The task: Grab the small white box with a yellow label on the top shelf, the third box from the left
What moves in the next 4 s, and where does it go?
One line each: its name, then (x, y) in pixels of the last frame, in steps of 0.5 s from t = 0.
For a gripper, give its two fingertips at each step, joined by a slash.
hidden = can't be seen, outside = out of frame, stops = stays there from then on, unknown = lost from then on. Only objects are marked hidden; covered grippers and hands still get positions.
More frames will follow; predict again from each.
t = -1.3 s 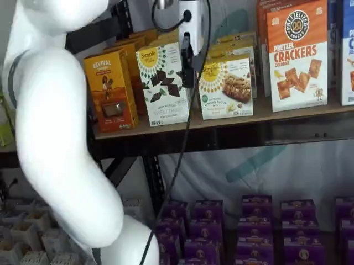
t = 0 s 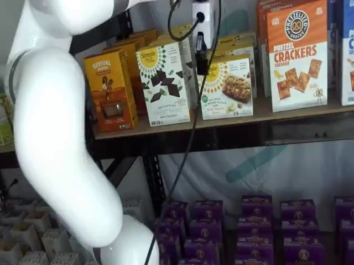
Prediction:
small white box with yellow label: (225, 87) (225, 87) (225, 87) (225, 87) (225, 87) (224, 87) (224, 88) (220, 89) (215, 90)
gripper: (203, 73)/(208, 50) (216, 78)/(220, 57) (217, 82)/(221, 67) (216, 85)/(220, 71) (217, 84)/(220, 72) (217, 84)/(219, 75) (217, 83)/(219, 77) (216, 82)/(218, 76) (210, 82)/(212, 77)

